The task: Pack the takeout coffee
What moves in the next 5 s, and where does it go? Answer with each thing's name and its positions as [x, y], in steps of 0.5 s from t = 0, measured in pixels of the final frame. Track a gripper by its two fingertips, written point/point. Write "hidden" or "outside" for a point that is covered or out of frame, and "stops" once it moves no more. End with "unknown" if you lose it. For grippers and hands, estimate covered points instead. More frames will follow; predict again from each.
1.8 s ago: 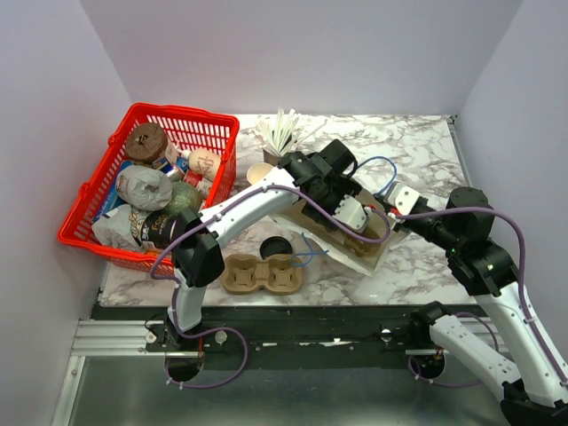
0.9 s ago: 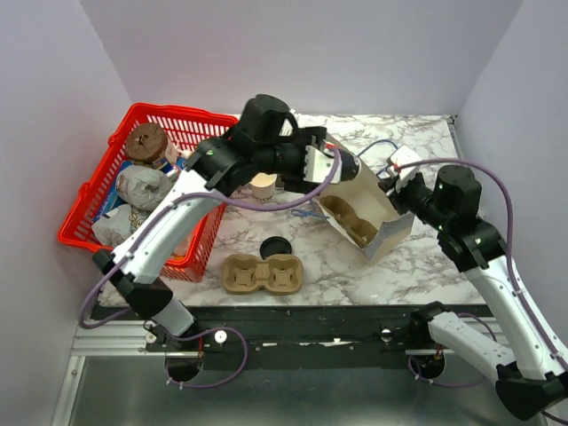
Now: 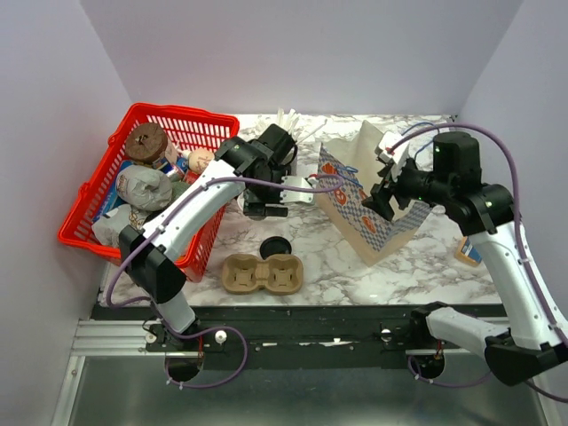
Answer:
patterned paper bag with blue handles: [375, 195] [374, 195] [372, 187] [371, 179] [381, 179] [382, 179] [384, 177] [406, 132] [399, 138] [391, 149] [382, 177]
dark coffee cup with white lid: [248, 207] [236, 217] [239, 215] stops
robot's left gripper: [260, 187]/[258, 213] [240, 201]/[242, 225] [245, 199]/[248, 223] [250, 187]/[255, 215] [259, 147]/[272, 177] [324, 98]/[345, 124] [342, 135]/[352, 146] [351, 121]/[351, 121] [370, 96]/[370, 96] [344, 122]/[344, 122] [344, 146]/[344, 146]
robot's right gripper: [363, 201]/[378, 174] [359, 198]/[360, 196] [376, 167]/[376, 167] [390, 157]/[391, 155] [379, 169]/[404, 135] [434, 127]/[468, 111] [435, 174]/[453, 168] [467, 117]/[467, 117] [444, 135]/[444, 135] [440, 146]/[440, 146] [424, 194]/[424, 194]

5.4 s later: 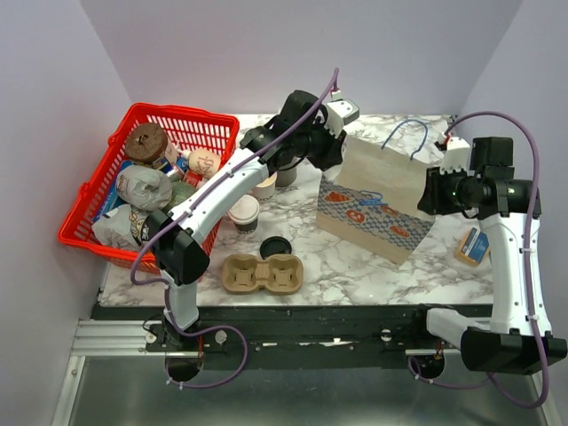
dark coffee cup with white lid: [243, 214] [243, 214] [243, 214] [243, 214] [243, 214] [243, 214] [243, 214] [243, 214] [245, 214] [255, 203] [290, 167]
robot's left gripper: [339, 157]/[342, 161] [305, 125]/[321, 157] [257, 179]/[258, 210] [244, 191]/[246, 219] [246, 187]/[247, 214] [247, 191]/[247, 217] [246, 195]/[247, 221] [245, 198]/[247, 222] [245, 197]/[246, 221] [250, 190]/[253, 215] [273, 139]/[279, 171]
robot's right gripper: [419, 205]/[428, 204] [426, 170]/[458, 160] [414, 162]/[442, 151] [413, 162]/[442, 150] [413, 163]/[441, 151] [412, 162]/[439, 151] [411, 161]/[439, 150] [411, 161]/[440, 148] [413, 155]/[439, 135] [409, 163]/[430, 139] [407, 159]/[407, 158]

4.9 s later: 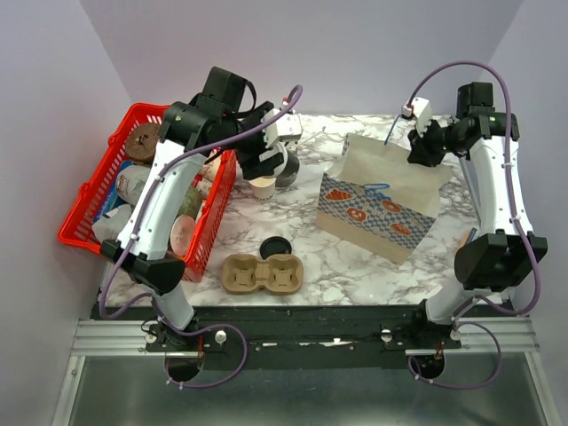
patterned paper bag with blue handles: [379, 197] [375, 213] [374, 216] [373, 219] [373, 222] [368, 221] [363, 220] [360, 220] [355, 223] [344, 229] [341, 229]
dark coffee cup with white lid: [281, 162] [324, 186] hidden hidden hidden hidden hidden hidden hidden hidden hidden
brown cardboard cup carrier: hidden [367, 217] [364, 222] [362, 227] [359, 233] [358, 234] [357, 235] [357, 235] [356, 235] [351, 239] [351, 237]
robot's left gripper: [268, 142]/[274, 173] [308, 160]/[308, 197] [339, 170]/[334, 209] [348, 182]/[339, 215] [342, 187]/[329, 216] [339, 194]/[323, 220] [343, 197]/[325, 221] [346, 194]/[328, 218] [348, 197]/[332, 222] [331, 208]/[326, 236] [331, 205]/[322, 232]
robot's right gripper: [408, 159]/[409, 158] [382, 181]/[382, 181] [387, 178]/[387, 178] [389, 178]/[389, 178] [388, 187]/[388, 187] [388, 191]/[388, 191] [386, 192]/[386, 192] [384, 192]/[384, 192] [384, 197]/[384, 197] [383, 203]/[383, 203] [381, 205]/[381, 205]

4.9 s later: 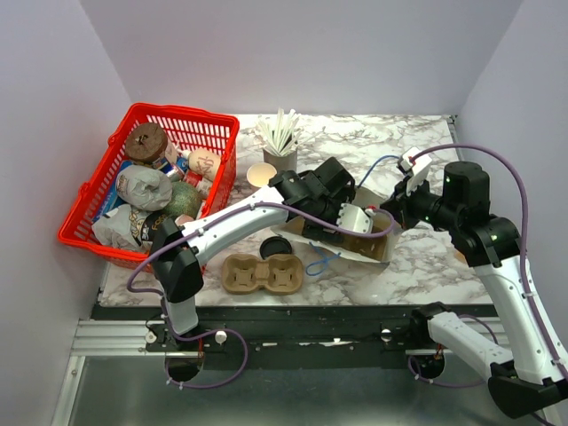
patterned paper bag with blue handles: [341, 229] [344, 229] [349, 229] [354, 224] [359, 222] [362, 222] [365, 222] [365, 215] [365, 206] stops
robot's left gripper: [330, 206]/[322, 234] [334, 204]/[322, 230] [335, 206]/[318, 230] [337, 207]/[318, 228] [343, 208]/[322, 227] [349, 192]/[331, 220] [355, 175]/[347, 208] [314, 95]/[335, 129] [296, 117]/[313, 138] [323, 129]/[325, 134] [319, 100]/[319, 100]
robot's right gripper: [381, 205]/[381, 205] [378, 205]/[378, 205] [377, 205]/[377, 205] [376, 205]/[376, 205] [377, 203]/[377, 203] [384, 192]/[384, 192] [385, 185]/[406, 174] [401, 142]/[437, 123] [401, 139]/[437, 120] stops

